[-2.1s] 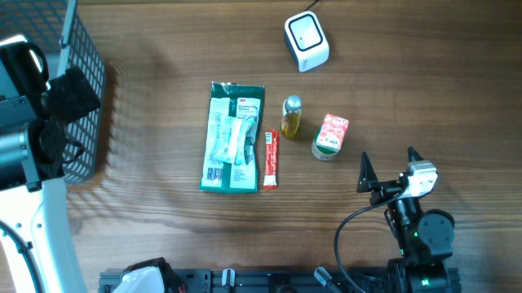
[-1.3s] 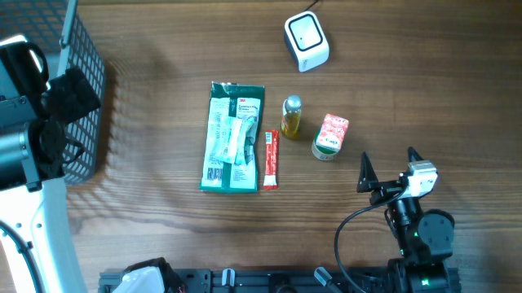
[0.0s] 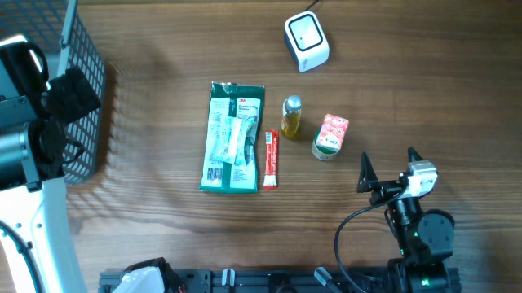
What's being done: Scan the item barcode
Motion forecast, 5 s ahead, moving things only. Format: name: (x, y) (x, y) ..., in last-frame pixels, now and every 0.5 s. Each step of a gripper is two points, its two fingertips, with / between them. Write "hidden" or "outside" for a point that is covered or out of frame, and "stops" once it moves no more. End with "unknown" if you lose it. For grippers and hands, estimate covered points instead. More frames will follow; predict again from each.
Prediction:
robot's right gripper: (364, 154)/(407, 149) (364, 154)/(407, 149) (364, 154)/(407, 149) (364, 154)/(407, 149) (364, 154)/(407, 149) (364, 154)/(407, 149) (364, 154)/(406, 149) (372, 149)/(418, 141) (358, 139)/(378, 139) (340, 142)/(359, 147) (337, 131)/(350, 135)

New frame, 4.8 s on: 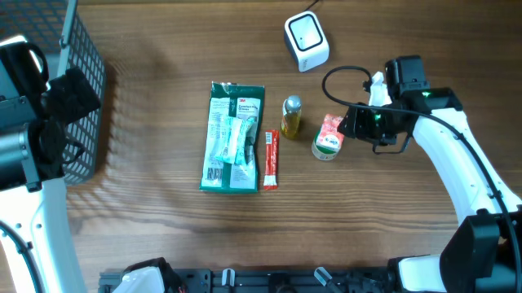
pink tissue pack: (332, 133) (333, 133) (347, 133) (362, 137) (368, 144) (368, 152) stops
robot's right gripper: (339, 128)/(355, 133) (337, 134)/(344, 137) (351, 133)/(352, 133) (373, 138)/(373, 138) (374, 147)/(374, 147) (372, 153)/(377, 153) (362, 120)/(385, 124) (313, 134)/(352, 125) (313, 153)/(349, 143) (320, 154)/(352, 147) (316, 151)/(348, 146)

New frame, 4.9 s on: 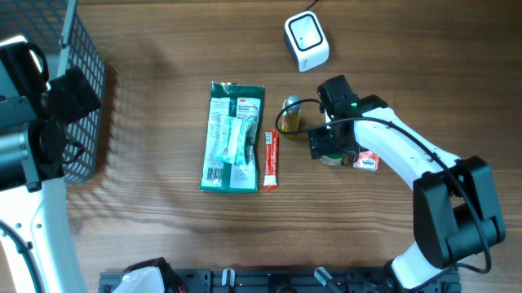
white jar with green lid: (333, 147) (333, 147) (335, 143) (337, 141) (338, 140) hidden hidden hidden hidden (309, 4) (367, 16)
robot's right gripper: (316, 150)/(348, 145) (318, 151)/(346, 147) (322, 152)/(348, 148) (322, 144)/(348, 140) (325, 143)/(351, 139) (325, 143)/(351, 139) (322, 66)/(351, 64) (297, 3)/(323, 1) (289, 5)/(313, 2) (286, 5)/(309, 2) (359, 22)/(387, 25)

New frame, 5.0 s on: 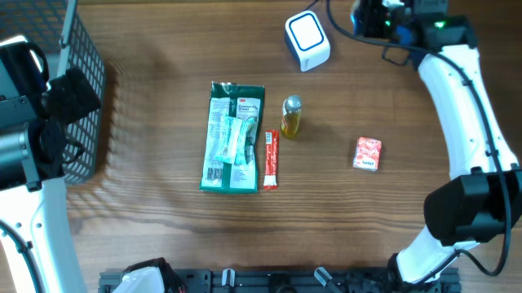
pink tissue pack: (367, 154) (367, 154) (367, 154) (367, 154) (367, 154) (367, 154) (367, 154) (367, 154) (366, 154) (351, 140) (327, 140)
white jar with green lid: (367, 16) (404, 74) (441, 132) (446, 131) hidden (448, 131) stops
robot's right gripper: (359, 22)/(387, 25) (410, 116)/(435, 127) (422, 123)/(456, 144) (405, 109)/(419, 117) (376, 148)/(389, 155) (376, 152)/(386, 157) (372, 149)/(383, 155) (372, 151)/(382, 155) (370, 155)/(377, 158) (362, 150)/(363, 150) (329, 141)/(329, 141)

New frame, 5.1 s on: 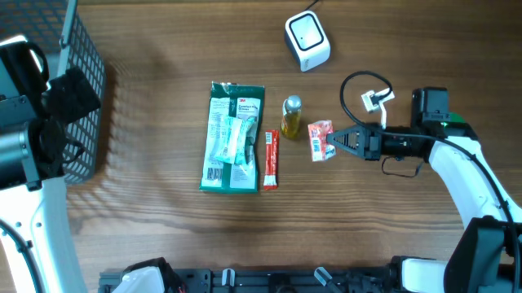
pink tissue pack: (321, 141) hidden hidden hidden hidden hidden hidden (394, 149) hidden (422, 141) hidden
robot's right gripper: (328, 138)/(328, 138) (357, 133)/(358, 133) (354, 24)/(354, 23) (320, 26)/(321, 25) (313, 23)/(314, 22) (352, 10)/(352, 10) (393, 132)/(397, 133) (365, 139)/(375, 141) (394, 152)/(404, 155) (361, 134)/(375, 139) (323, 61)/(341, 63)

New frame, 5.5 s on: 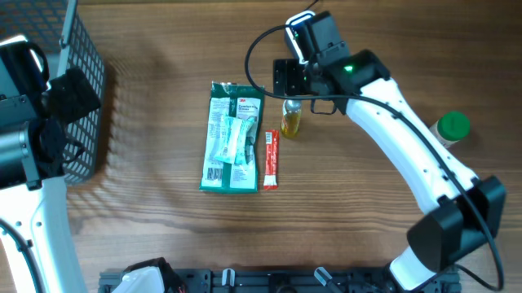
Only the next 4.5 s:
robot's right gripper: (277, 77)/(316, 75) (274, 100)/(311, 101) (276, 103)/(305, 106) (280, 107)/(304, 110) (275, 101)/(306, 105) (273, 96)/(313, 99) (274, 106)/(303, 106) (279, 110)/(302, 110) stops

